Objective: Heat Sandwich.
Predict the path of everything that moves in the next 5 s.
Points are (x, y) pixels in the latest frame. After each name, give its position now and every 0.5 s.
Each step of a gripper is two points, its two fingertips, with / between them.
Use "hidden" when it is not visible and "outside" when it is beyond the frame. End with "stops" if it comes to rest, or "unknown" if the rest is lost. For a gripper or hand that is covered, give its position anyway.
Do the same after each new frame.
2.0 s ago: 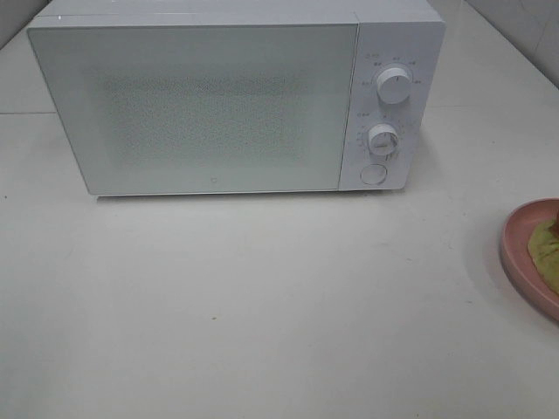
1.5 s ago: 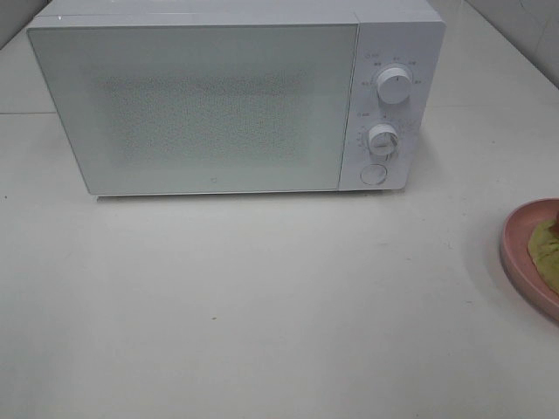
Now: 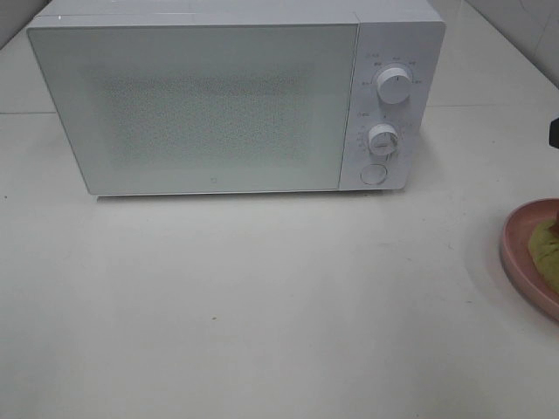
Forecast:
black robot gripper: (551, 127)/(551, 141) (485, 138)/(485, 150) (438, 190)/(437, 205) (397, 229)/(395, 244) (411, 210)/(412, 230) (426, 192)/(429, 215) (438, 194)/(441, 215) (435, 216)/(439, 234) (410, 196)/(414, 212) (383, 182)/(387, 195) (371, 169)/(374, 179)

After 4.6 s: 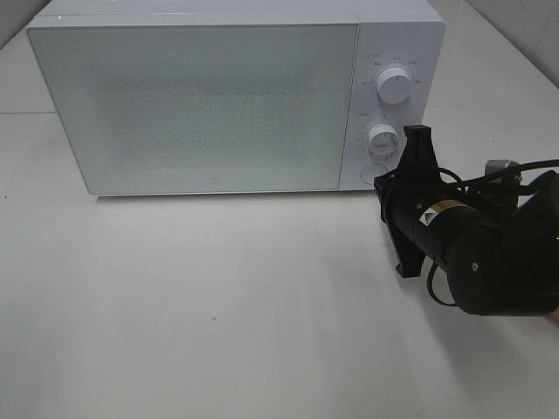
white microwave door: (204, 110) (204, 110) (204, 110) (204, 110) (197, 119) (158, 161) (124, 198) (108, 206) stops
black robot gripper: (378, 180)/(382, 192) (371, 169)/(374, 179) (370, 169)/(373, 179) (369, 169)/(372, 178) (368, 169)/(370, 178) (367, 169)/(370, 178) (367, 169)/(369, 178) (367, 170)/(370, 180) (372, 181)/(374, 191) (384, 208)/(391, 225) (374, 201)/(399, 252)

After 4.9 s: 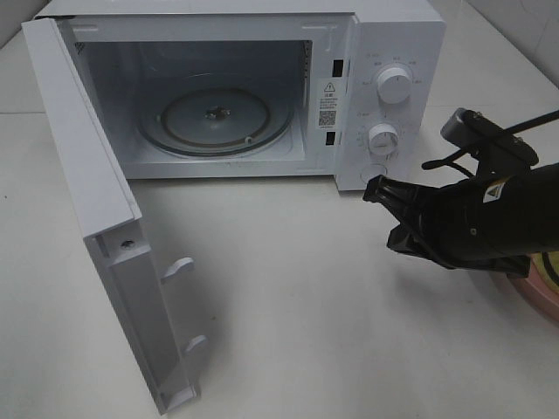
black robot gripper: (370, 187)/(393, 239) (388, 260)/(421, 302) (427, 258)/(461, 278) (467, 256)/(500, 254) (494, 260)/(526, 242) (494, 273)/(531, 253) (483, 288)/(536, 268) (479, 299)/(539, 280) (497, 293)/(537, 274) (515, 286)/(535, 269) (518, 288)/(535, 271)

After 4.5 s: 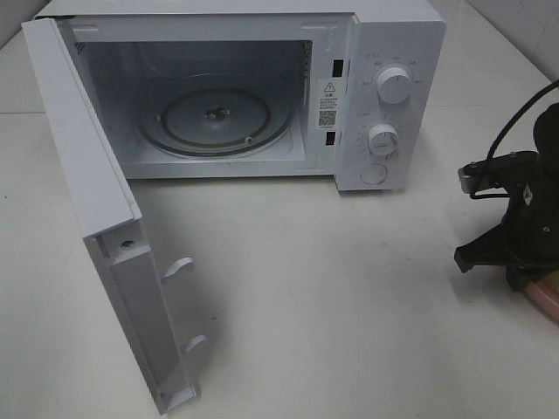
pink plate with sandwich: (548, 258) (550, 258) (551, 258) (552, 258) hidden hidden hidden (515, 244) (472, 250) (416, 244) (393, 239)
black robot gripper: (515, 286)/(535, 269) (518, 288)/(535, 271) (521, 290)/(536, 272) (524, 292)/(536, 274) (526, 300)/(536, 283) (527, 309)/(536, 292) (524, 307)/(531, 288) (517, 299)/(522, 276) (498, 285)/(503, 260) (447, 285)/(451, 258) (430, 281)/(431, 255)

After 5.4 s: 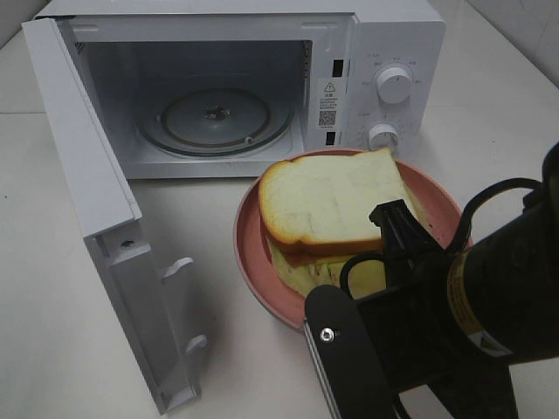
pink plate with sandwich: (348, 234) (339, 229) (341, 227) (307, 203) (275, 188) (254, 176) (242, 167) (235, 156) (220, 141) (210, 127) (213, 117)
black robot gripper: (404, 281)/(402, 255) (405, 265)/(402, 243) (409, 260)/(405, 237) (370, 232)/(366, 210) (326, 215)/(324, 194) (300, 202)/(298, 181) (281, 190)/(279, 171) (263, 180)/(261, 161) (241, 164)/(240, 147) (227, 150)/(227, 133) (227, 141)/(227, 126)

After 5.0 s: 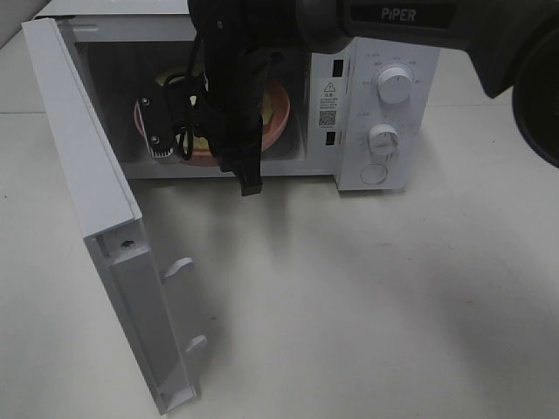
pink plate with sandwich: (213, 117) (221, 110) (222, 110) (223, 115) stops
black robot gripper: (227, 141)/(227, 126) (234, 134)/(234, 120) (236, 135)/(236, 120) (234, 144)/(236, 116) (232, 152)/(236, 105) (236, 156)/(241, 99) (244, 167)/(253, 93) (267, 190)/(282, 94) (306, 214)/(335, 97) (368, 238)/(415, 113) (437, 253)/(498, 133)

